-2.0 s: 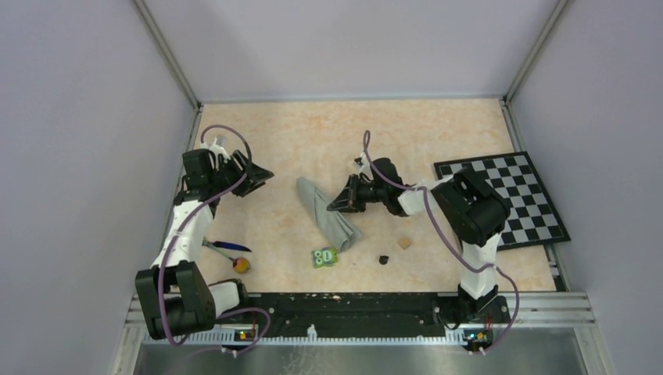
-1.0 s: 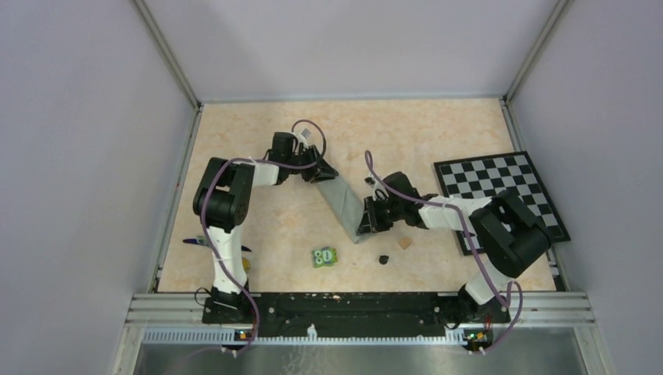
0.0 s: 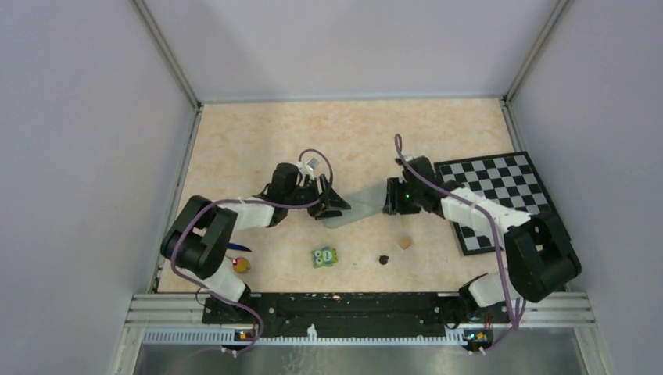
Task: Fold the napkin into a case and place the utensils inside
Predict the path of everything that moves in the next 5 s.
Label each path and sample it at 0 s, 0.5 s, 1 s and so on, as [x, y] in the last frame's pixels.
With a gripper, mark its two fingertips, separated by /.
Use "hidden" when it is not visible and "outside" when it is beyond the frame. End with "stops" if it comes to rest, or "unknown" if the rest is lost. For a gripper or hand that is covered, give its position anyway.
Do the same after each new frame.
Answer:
grey cloth napkin: [360, 205] [360, 201] [368, 192] [396, 192] [410, 193] stops
robot's left gripper: [342, 212]/[350, 206] [331, 173]/[344, 171] [352, 207]/[360, 205] [391, 212]/[398, 210] [405, 211]/[412, 209] [341, 194]/[359, 192] [235, 230]/[257, 208] [231, 268]/[240, 245] [226, 263]/[229, 252] [226, 261]/[228, 254] [227, 260]/[227, 260]
robot's right gripper: [386, 210]/[397, 209] [381, 192]/[387, 196] [389, 169]/[400, 173] [401, 204]/[412, 208] [420, 207]/[433, 210] [414, 195]/[431, 197] [392, 203]/[407, 201] [378, 214]/[393, 209] stops

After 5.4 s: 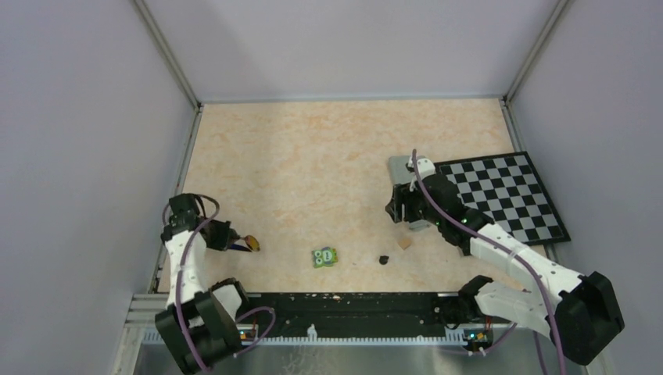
shiny gold spoon: [235, 238] [257, 219] [278, 199] [300, 180] [331, 221] [330, 218] [322, 194] [325, 194] [384, 158] [406, 150] [407, 158]
robot's left gripper: [238, 236]/[238, 236] [289, 180]/[289, 180] [296, 169]/[296, 169] [300, 183]/[297, 158] [326, 204]/[335, 206] [335, 226]/[335, 226] [324, 202]/[324, 202] [330, 201]/[330, 201] [336, 200]/[347, 202] [402, 217]/[406, 217] [411, 226]/[411, 226]
robot's right gripper: [387, 207]/[404, 202] [321, 225]/[335, 208] [302, 177]/[313, 170] [311, 169]/[312, 169] [343, 192]/[343, 192] [342, 191]/[342, 190] [328, 187]/[341, 188] [327, 184]/[333, 185] [372, 162]/[372, 162] [406, 133]/[406, 133] [405, 145]/[406, 145]

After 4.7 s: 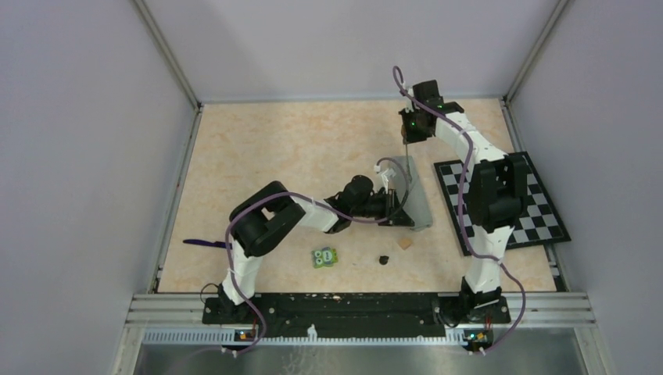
shiny gold spoon: [407, 153] [407, 160] [407, 174] [405, 182] [404, 186] [404, 190] hidden hidden hidden hidden hidden
robot's left gripper: [412, 223]/[414, 223] [410, 226]/[411, 226] [410, 226]/[410, 226] [410, 225]/[410, 225] [409, 225]/[409, 225] [396, 225]/[404, 224] [312, 212]/[333, 203] [221, 249]/[234, 222] [203, 253]/[208, 231] [206, 253]/[208, 242] [210, 245]/[211, 243]
robot's right gripper: [406, 142]/[406, 142] [406, 150]/[406, 149] [402, 166]/[402, 166] [403, 174]/[403, 174] [402, 185]/[402, 184] [398, 186]/[405, 184] [387, 174]/[399, 172] [378, 188]/[391, 186] [368, 195]/[381, 190] stops

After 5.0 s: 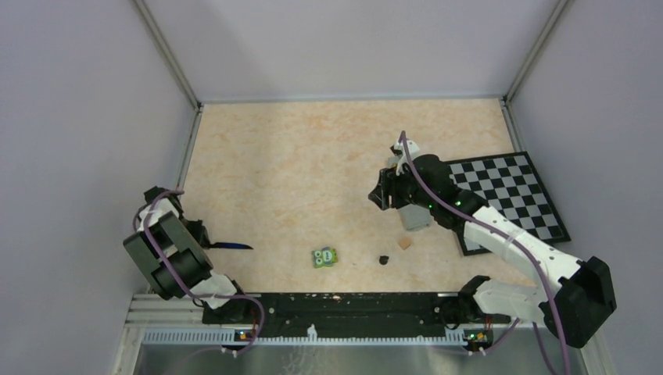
dark blue knife: [220, 246] [257, 221] [305, 198] [326, 201] [341, 189] [354, 166] [353, 176] [348, 199] [347, 209] stops
robot's left gripper: [209, 247]/[209, 244] [250, 216]/[251, 214] [304, 181]/[306, 181] [324, 188]/[325, 187] [326, 186]/[338, 187] [351, 204]/[351, 205] [348, 210]/[348, 210] [334, 227]/[334, 227] [333, 234]/[333, 234] stops
robot's right gripper: [371, 195]/[384, 190] [369, 198]/[382, 193] [340, 205]/[350, 203] [320, 200]/[325, 200] [340, 189]/[340, 190] [348, 167]/[348, 167] [346, 184]/[353, 183] [364, 222]/[366, 204] [350, 229]/[345, 212] [346, 226]/[340, 211] [343, 219]/[340, 212]

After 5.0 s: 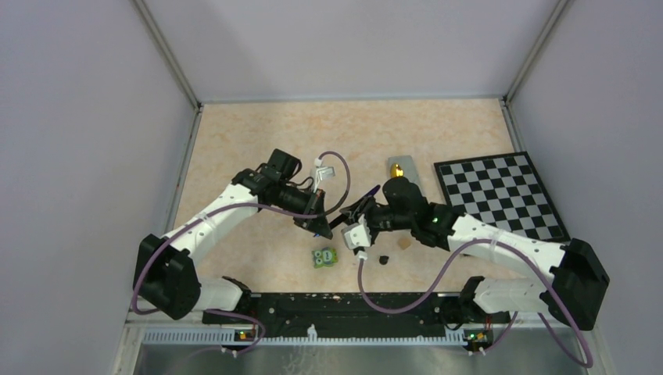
dark blue knife: [348, 210] [357, 204] [402, 161] [406, 152] [405, 156] [407, 165] [409, 175] [411, 185] stops
robot's left gripper: [332, 236]/[332, 236] [327, 229]/[334, 231] [323, 204]/[336, 203] [389, 222]/[393, 224] [410, 226]/[412, 227] [414, 228]/[414, 228] [413, 230]/[413, 230] [413, 230]/[413, 230] [413, 229]/[413, 229] [408, 225]/[413, 225] [367, 154]/[384, 165]
robot's right gripper: [343, 219]/[340, 211] [344, 212]/[343, 210] [400, 147]/[402, 146] [403, 142]/[404, 142] [402, 145]/[403, 145] [403, 153]/[405, 153] [406, 164]/[408, 164] [408, 174]/[410, 174] [408, 180]/[411, 180] [405, 176]/[416, 175] [434, 150]/[461, 146]

